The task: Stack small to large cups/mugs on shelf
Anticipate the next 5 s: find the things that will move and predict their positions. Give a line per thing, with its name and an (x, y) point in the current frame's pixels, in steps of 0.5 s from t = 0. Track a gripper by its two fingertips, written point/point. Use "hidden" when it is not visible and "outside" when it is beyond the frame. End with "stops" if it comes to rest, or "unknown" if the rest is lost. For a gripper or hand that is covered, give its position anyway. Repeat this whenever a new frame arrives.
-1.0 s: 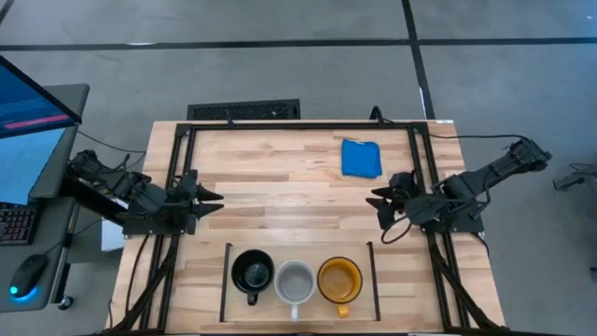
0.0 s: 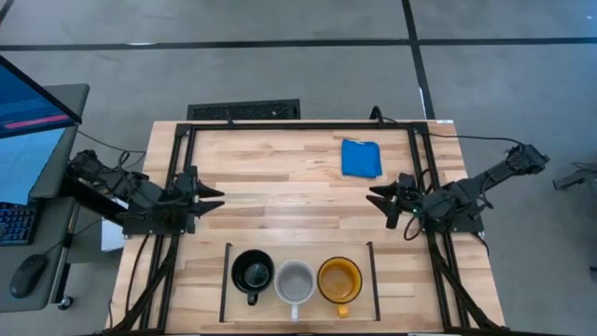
robot's left gripper: (225, 195)/(225, 202) (223, 182)/(225, 189) (222, 178)/(224, 185) (209, 165)/(212, 171) (218, 171)/(220, 177) (228, 179)/(230, 185) (231, 179)/(232, 186) (231, 176)/(232, 182) stops
robot's right gripper: (366, 196)/(369, 188) (367, 180)/(372, 171) (362, 179)/(367, 171) (363, 165)/(366, 156) (362, 171)/(364, 161) (363, 179)/(364, 169) (363, 181)/(364, 171) (364, 184)/(364, 173) (367, 183)/(366, 173) (373, 183)/(373, 172) (374, 184)/(374, 174)

